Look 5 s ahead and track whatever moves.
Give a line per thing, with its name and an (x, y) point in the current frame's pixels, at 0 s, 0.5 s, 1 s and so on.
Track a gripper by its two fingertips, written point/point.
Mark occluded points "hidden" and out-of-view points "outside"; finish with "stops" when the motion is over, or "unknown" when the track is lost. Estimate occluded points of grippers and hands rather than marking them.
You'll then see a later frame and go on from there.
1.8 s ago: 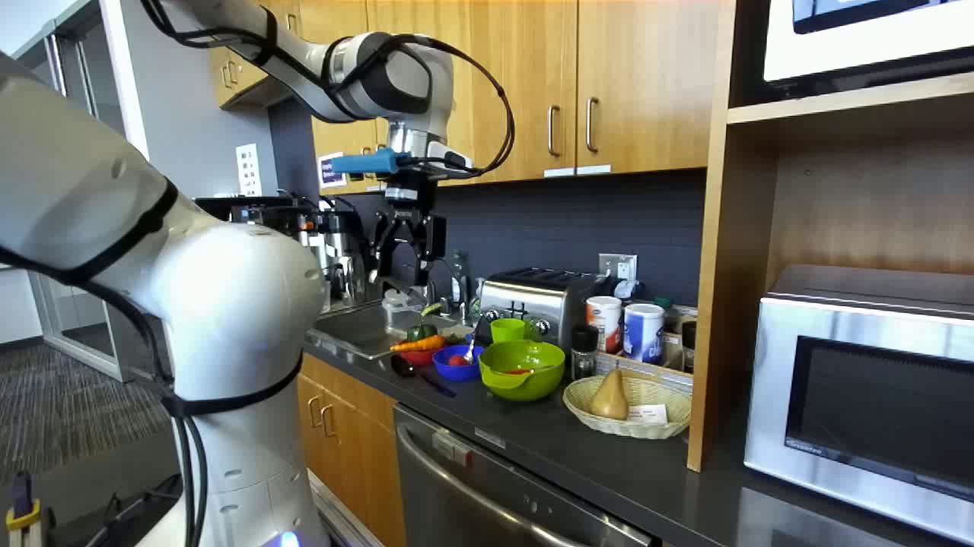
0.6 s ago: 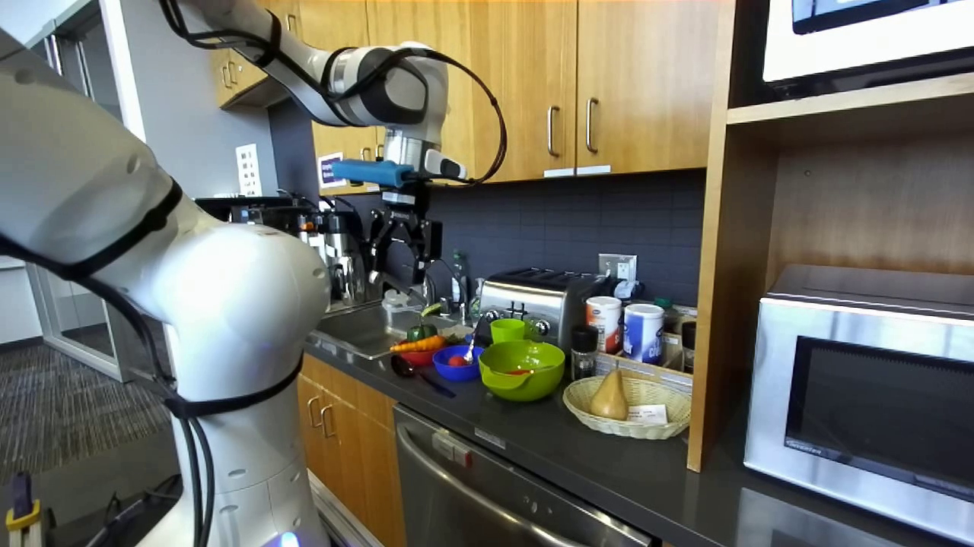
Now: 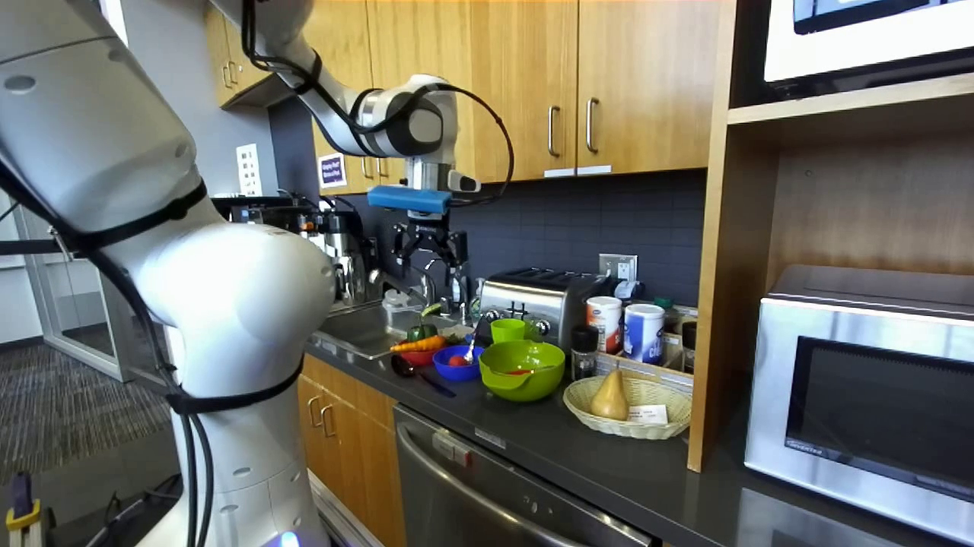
gripper: (447, 286)/(407, 279) (503, 296)/(462, 289) (523, 318)/(481, 310) (510, 334)/(470, 327) (513, 334)/(473, 326) (528, 328)/(489, 326) (543, 330)/(503, 330) (540, 348)/(504, 347) (549, 345)/(525, 347) (537, 349)/(527, 352) (535, 346)/(539, 350)

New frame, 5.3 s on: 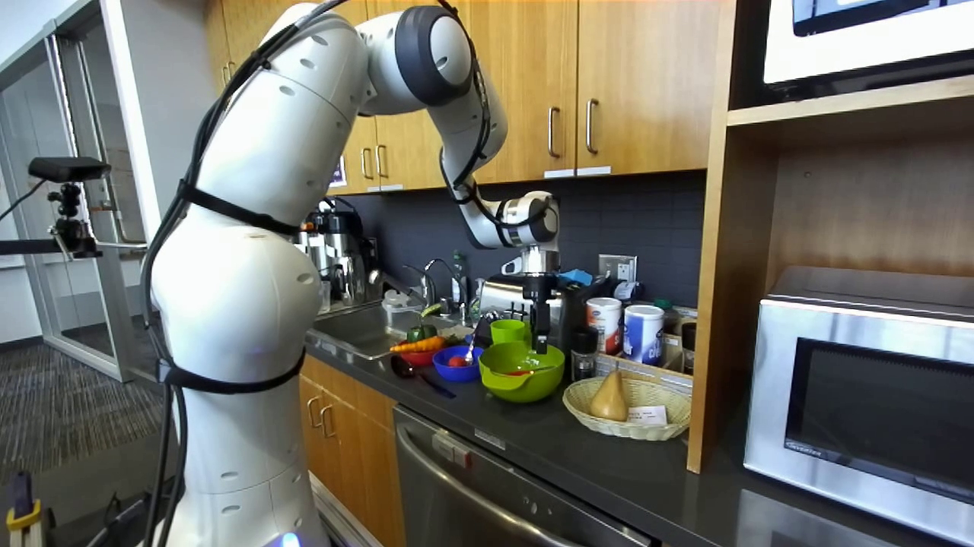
gripper: (536, 349)/(541, 352) (536, 350)/(541, 354) (536, 357)/(544, 363) (542, 358)/(553, 364) (543, 360)/(556, 365) (540, 360)/(554, 367) stops

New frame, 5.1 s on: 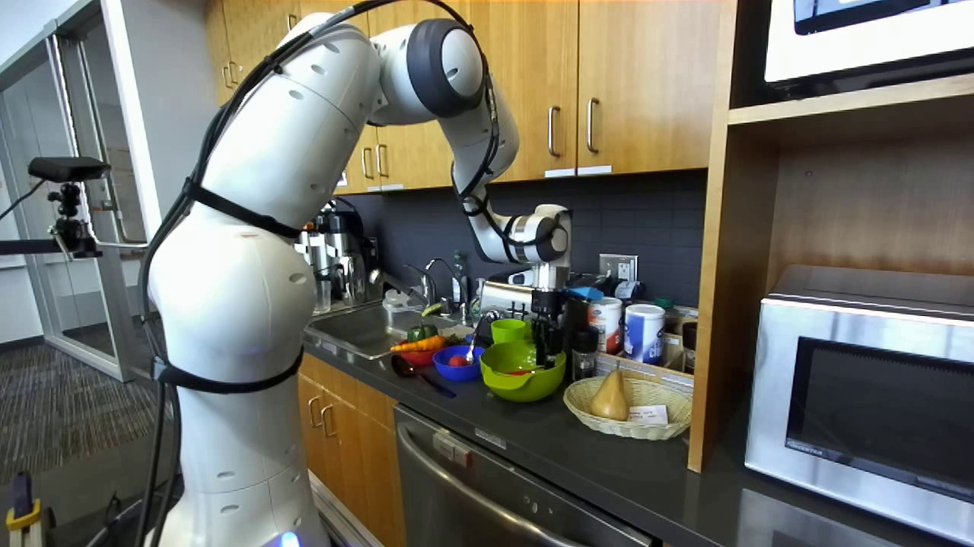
gripper: (540, 366)/(549, 372) (539, 361)/(555, 371) (543, 368)/(551, 373) (545, 370)/(549, 373) (548, 371)/(551, 373) (551, 372)/(553, 375) (547, 372)/(549, 375) (537, 373)/(538, 376) (529, 371)/(530, 374) (527, 371)/(529, 374) (538, 354)/(539, 356)

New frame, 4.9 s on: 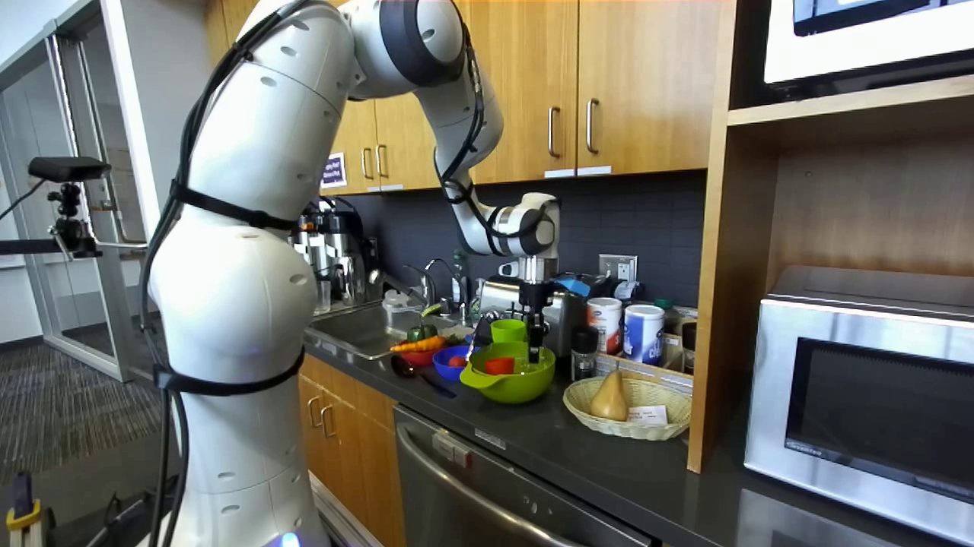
red measuring cup with metal handle: (508, 365) (532, 355) (543, 357) (544, 359) (546, 359) (548, 360) (546, 358) (541, 353) (535, 347) (533, 349) (534, 364)
gripper: (532, 360)/(533, 363) (561, 345)/(561, 348) (569, 349)/(570, 352) (567, 351)/(568, 354) (572, 349)/(573, 352) (572, 351)/(574, 354) (568, 348)/(570, 353) (563, 342)/(565, 348) (556, 335)/(558, 340) (555, 337)/(557, 342) (555, 337)/(560, 349)

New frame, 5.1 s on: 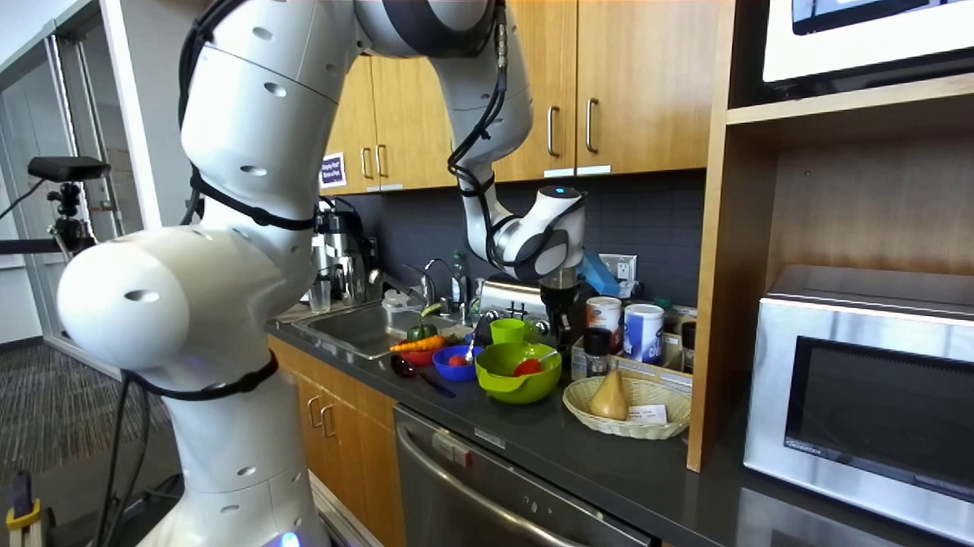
gripper: (555, 336)/(561, 350) (552, 337)/(561, 363) (548, 349)/(553, 366) (540, 350)/(542, 363) (550, 339)/(549, 344) (550, 348)/(547, 347) (551, 358)/(550, 355) (552, 358)/(551, 353) (540, 348)/(538, 342) (547, 340)/(541, 330) (551, 344)/(543, 333)

